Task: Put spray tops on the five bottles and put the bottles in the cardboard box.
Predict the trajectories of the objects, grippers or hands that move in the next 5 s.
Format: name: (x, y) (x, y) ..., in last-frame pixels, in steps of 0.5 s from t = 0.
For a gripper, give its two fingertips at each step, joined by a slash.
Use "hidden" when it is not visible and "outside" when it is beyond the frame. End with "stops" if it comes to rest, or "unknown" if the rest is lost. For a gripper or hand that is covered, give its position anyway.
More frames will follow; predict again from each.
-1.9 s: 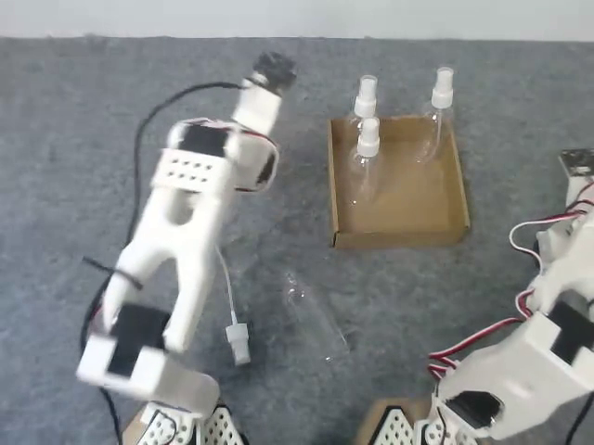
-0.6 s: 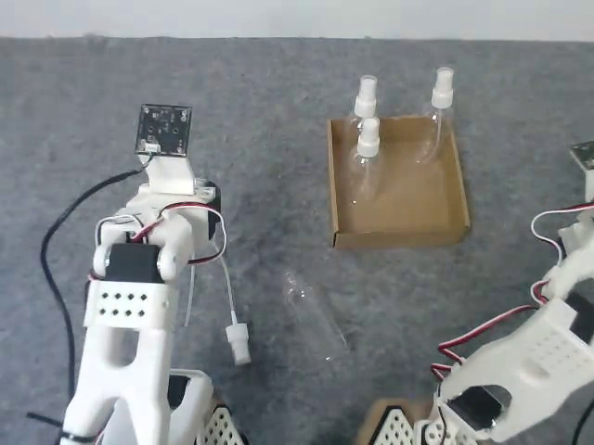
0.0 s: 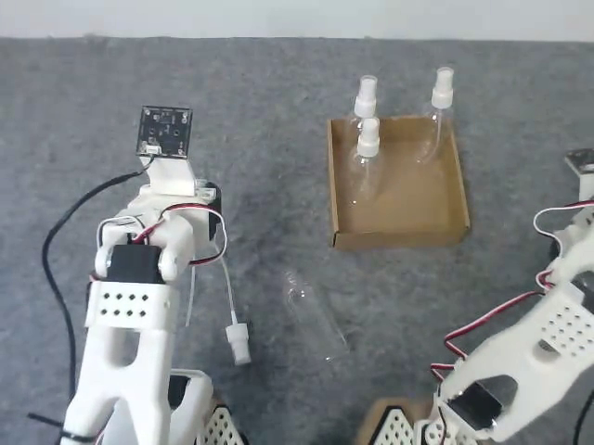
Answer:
white spray top with tube: (195, 248) (195, 248) (190, 244) (162, 217) (148, 186) (150, 154) (158, 136) (184, 148) (210, 172) (227, 195) (244, 218)
clear plastic bottle: hidden hidden hidden hidden hidden (255, 269) (255, 267) (255, 264) (259, 263) (266, 263) (273, 264)
left gripper: (188, 205)/(206, 205) (188, 205)/(206, 205) (185, 195)/(203, 195) (148, 163)/(173, 161) (125, 132)/(154, 126) (114, 103)/(144, 93) (118, 88)/(146, 75) (149, 101)/(175, 90) (178, 124)/(205, 117) (197, 145)/(227, 142) (217, 166)/(248, 167)
right gripper: (555, 250)/(592, 247) (541, 252)/(577, 247) (482, 181)/(520, 171) (344, 238)/(379, 214) (271, 269)/(303, 238) (239, 266)/(271, 236) (224, 257)/(257, 230) (222, 253)/(256, 226) (226, 252)/(261, 227) (234, 253)/(270, 229) (242, 255)/(279, 231)

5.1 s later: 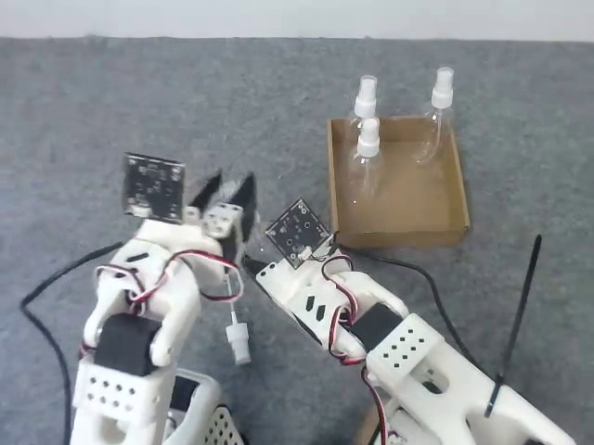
white spray top with tube: (248, 222) (249, 224) (250, 225) (251, 227) (262, 218) (263, 184) (252, 138) (310, 125) (385, 121) (443, 123) (441, 126)
clear plastic bottle: (275, 264) (274, 264) (274, 263) (274, 264) (283, 254) (281, 222) (269, 178) (320, 167) (387, 163) (436, 162) (433, 160)
left gripper: (221, 170)/(252, 172) (205, 158)/(235, 160) (196, 152)/(225, 154) (217, 169)/(239, 172) (208, 164)/(229, 167) (211, 173)/(240, 181) (235, 202)/(276, 221) (240, 206)/(285, 226) (242, 205)/(287, 223) stops
right gripper: (243, 255)/(280, 232) (243, 252)/(280, 231) (242, 251)/(280, 230) (243, 252)/(280, 231) (253, 242)/(290, 221) (252, 209)/(291, 189) (239, 166)/(282, 146) (290, 152)/(338, 137) (358, 144)/(409, 137) (412, 138)/(462, 138) (413, 132)/(458, 134)

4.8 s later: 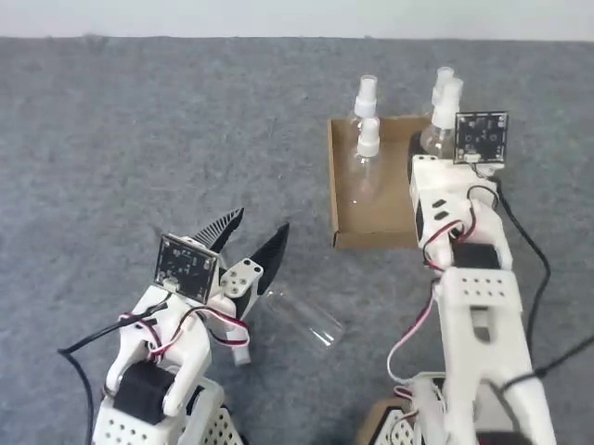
white spray top with tube: (443, 125) (438, 126) (438, 135) (437, 143) (439, 141) (440, 137) (438, 138) (443, 138) (448, 141) stops
clear plastic bottle: (435, 160) (431, 159) (431, 166) (431, 172) (432, 170) (432, 166) (432, 166) (434, 165) (435, 168) stops
left gripper: (244, 208)/(290, 222) (243, 206)/(290, 221) (243, 206)/(290, 221) (243, 206)/(290, 221) (243, 206)/(290, 221) (243, 206)/(290, 221) (243, 206)/(290, 221) (243, 206)/(290, 221) (243, 206)/(290, 221) (233, 204)/(280, 216) (216, 201)/(264, 209)
right gripper: (415, 133)/(460, 134) (411, 131)/(454, 133) (412, 136)/(453, 138) (413, 142)/(453, 143) (414, 139)/(454, 140) (416, 135)/(455, 136) (415, 137)/(454, 138) (419, 137)/(460, 137) (423, 136)/(467, 137) (413, 139)/(461, 137) (394, 143)/(446, 136)

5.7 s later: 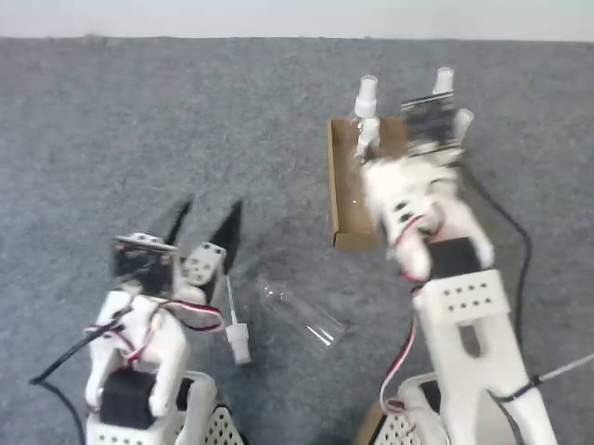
white spray top with tube: (234, 319) (234, 319) (234, 319) (234, 319) (234, 319) (234, 319) (234, 319) (234, 319) (245, 313) (252, 310) (242, 317)
clear plastic bottle: (303, 314) (303, 314) (303, 314) (311, 324) hidden (356, 332) (368, 325) (410, 304) (457, 294) (481, 295) (481, 295)
left gripper: (192, 197)/(241, 199) (129, 217)/(176, 216) (97, 236)/(141, 237) (99, 238)/(142, 239) (106, 242)/(149, 245) (148, 278)/(183, 298) (185, 304)/(205, 337) (207, 317)/(216, 353) (222, 316)/(234, 348) (225, 306)/(243, 333) (211, 295)/(234, 320)
right gripper: (368, 148)/(425, 135) (297, 287)/(337, 261) (284, 324)/(313, 297) (289, 326)/(317, 303) (304, 329)/(333, 307) (325, 333)/(354, 313) (345, 328)/(375, 307) (387, 309)/(418, 287) (431, 300)/(462, 276) (452, 300)/(484, 275) (452, 300)/(484, 275)

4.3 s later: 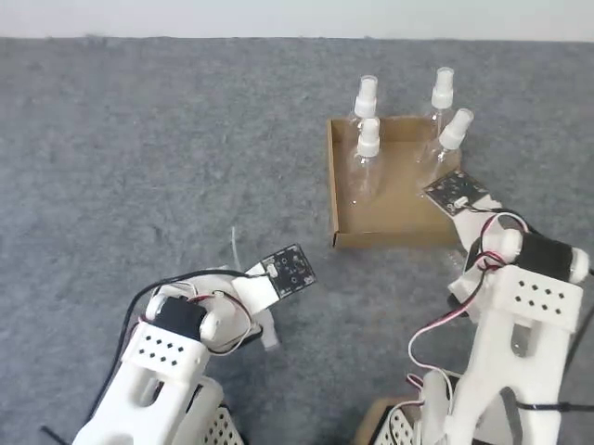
white spray top with tube: (256, 307) (246, 314) (236, 322) (226, 329) (226, 329) (226, 329) hidden hidden hidden hidden hidden
clear plastic bottle: (481, 295) (481, 295) (481, 295) (481, 295) (481, 295) (481, 295) (481, 295) (481, 295) (481, 295) (485, 294) (501, 290)
left gripper: (231, 311)/(247, 338) (217, 299)/(238, 325) (202, 288)/(228, 312) (187, 276)/(219, 299) (225, 319)/(227, 353) (241, 330)/(239, 358) (244, 337)/(242, 359) (241, 332)/(241, 350) (225, 286)/(235, 300) (222, 277)/(233, 290) (224, 270)/(237, 281)
right gripper: (452, 300)/(484, 275) (452, 300)/(484, 275) (452, 300)/(484, 275) (452, 300)/(484, 275) (452, 300)/(484, 275) (452, 300)/(484, 275) (452, 300)/(484, 275) (452, 300)/(484, 275) (452, 300)/(484, 275) (456, 299)/(488, 275) (483, 292)/(516, 272)

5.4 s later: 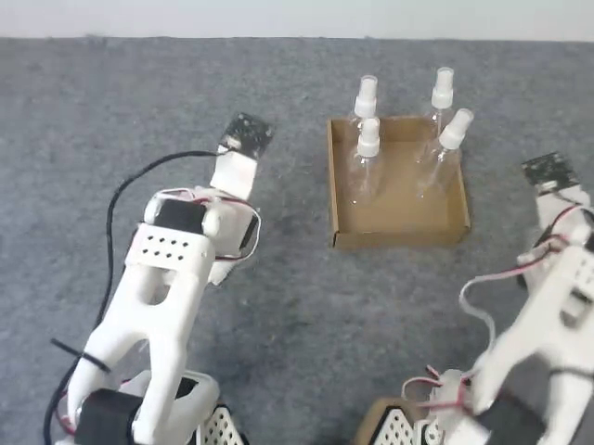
white spray top with tube: (186, 283) (198, 278) (203, 281) (204, 282) (204, 285) (202, 278) (198, 268) (194, 252) (184, 215) (173, 178) (165, 148)
left gripper: (215, 243)/(231, 249) (223, 250)/(238, 260) (225, 256)/(239, 267) (220, 258)/(234, 269) (218, 263)/(232, 274) (212, 252)/(227, 261) (204, 237)/(221, 243) (192, 216)/(212, 219) (166, 172)/(190, 170) (139, 128)/(169, 121) (118, 93)/(151, 82)
right gripper: (522, 278)/(557, 264) (526, 258)/(562, 250) (527, 256)/(563, 250) (526, 256)/(562, 249) (526, 256)/(562, 249) (524, 257)/(560, 248) (521, 258)/(556, 247) (501, 259)/(536, 246) (413, 263)/(448, 247) (325, 267)/(361, 248) (254, 271)/(291, 248)

